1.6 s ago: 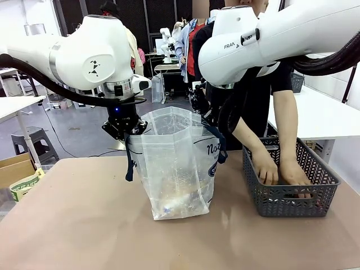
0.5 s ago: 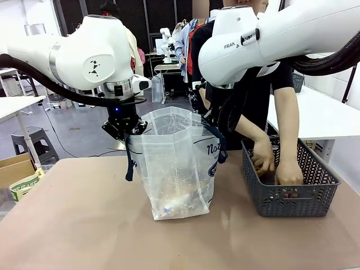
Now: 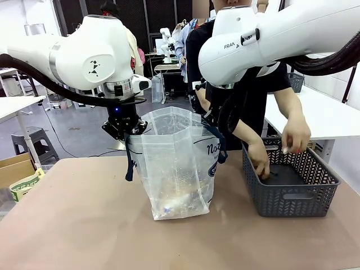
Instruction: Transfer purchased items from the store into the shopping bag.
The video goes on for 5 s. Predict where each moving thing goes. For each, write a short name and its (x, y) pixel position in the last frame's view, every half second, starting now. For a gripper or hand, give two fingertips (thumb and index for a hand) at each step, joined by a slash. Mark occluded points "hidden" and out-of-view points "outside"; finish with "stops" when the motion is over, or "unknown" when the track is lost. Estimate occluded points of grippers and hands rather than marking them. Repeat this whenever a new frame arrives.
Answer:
dark gray plastic basket: (290, 177) (289, 176) (288, 175) (287, 175) (287, 175) (287, 175) (287, 175) (287, 175) (287, 175) (287, 175) (288, 169)
small yellow item: (260, 168) (221, 132) (181, 95) (171, 120) (169, 161) (167, 194) stops
hand on the left: (268, 170)/(265, 178) (226, 130)/(223, 140) (184, 90)/(181, 102) (173, 95)/(170, 107) (170, 111)/(166, 123) (170, 120)/(166, 130) (184, 103)/(178, 109) outside outside outside outside
hand on the right: (285, 150)/(294, 152) (244, 124)/(251, 128) (204, 99)/(209, 103) (184, 95)/(188, 105) (169, 97)/(172, 114) (157, 98)/(159, 121) outside (262, 146)/(267, 150) (261, 146)/(266, 150) (260, 146)/(266, 149) (262, 139)/(267, 144)

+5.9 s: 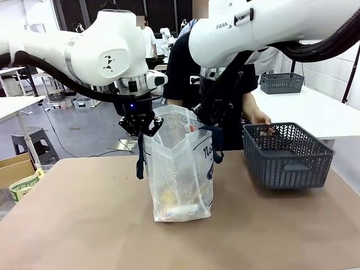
dark gray plastic basket: (288, 156) (303, 124) (316, 108) (322, 107) (326, 109) stops
hand on the right: (268, 123)/(272, 133) (275, 101)/(274, 112) (286, 94)/(281, 104) (294, 96)/(291, 105) (298, 97)/(297, 106) outside outside outside outside (270, 79)/(270, 85) (274, 82)/(274, 88)
robot's left gripper: (147, 147)/(146, 147) (155, 146)/(154, 146) (159, 144)/(159, 144) (164, 142)/(164, 142) (165, 143)/(164, 143) (167, 141)/(167, 141) (169, 141)/(168, 141) (174, 139)/(171, 139) (184, 131)/(170, 134) (189, 128)/(165, 133) (190, 128)/(166, 134)
robot's right gripper: (210, 134)/(209, 134) (204, 134)/(204, 134) (201, 133)/(201, 133) (196, 133)/(196, 133) (196, 133)/(196, 133) (193, 133)/(192, 133) (190, 132)/(189, 132) (188, 133)/(188, 133) (187, 133)/(187, 133) stops

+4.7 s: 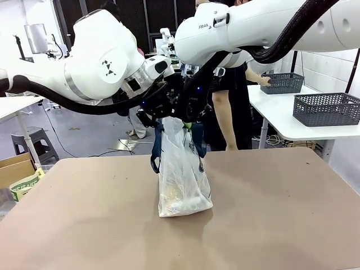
dark gray plastic basket: (282, 83) (289, 89) (299, 95) (305, 96) stops
hand on the right: (270, 79)/(270, 85) (277, 84)/(277, 90) (287, 90)/(285, 94) (292, 91)/(291, 95) outside outside outside outside outside outside outside
robot's left gripper: (190, 127)/(165, 133) (189, 133)/(165, 138) (185, 142)/(165, 143) (180, 142)/(172, 143) (176, 142)/(176, 142) stops
robot's right gripper: (187, 132)/(187, 132) (184, 131)/(183, 131) (182, 130)/(182, 130) (182, 131)/(182, 131) (181, 131)/(181, 131) (186, 127)/(180, 126) (204, 127)/(186, 123) (225, 123)/(203, 121) (237, 114)/(223, 120) stops

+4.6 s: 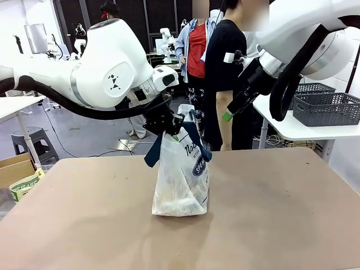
translucent shopping bag with navy handles: (180, 163) (178, 163) (153, 158) (141, 141) (105, 137) (99, 148) (97, 153) (86, 143) (70, 139) (51, 141) (48, 152)
robot's left gripper: (176, 143)/(176, 143) (172, 142)/(172, 142) (152, 126)/(152, 126) (136, 110)/(135, 110) (102, 106)/(101, 106) (89, 120)/(88, 120) (91, 121)/(90, 121) (78, 117)/(77, 116) (60, 105)/(59, 105) (40, 117)/(40, 117) (34, 135)/(33, 135)

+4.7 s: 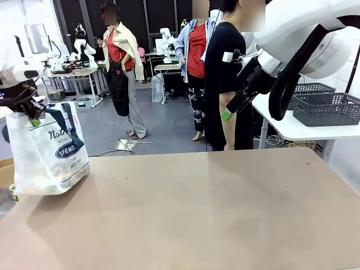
translucent shopping bag with navy handles: (48, 149) (48, 154) (48, 159) (48, 160) stops
robot's left gripper: (37, 125)/(36, 125) (33, 139)/(32, 139) (33, 139)/(33, 139) (37, 140)/(30, 138) (44, 137)/(26, 132) (45, 135)/(21, 129) (45, 131)/(21, 125) (58, 113)/(37, 106) (88, 112)/(77, 105) (102, 120)/(101, 112) (102, 119)/(103, 112)

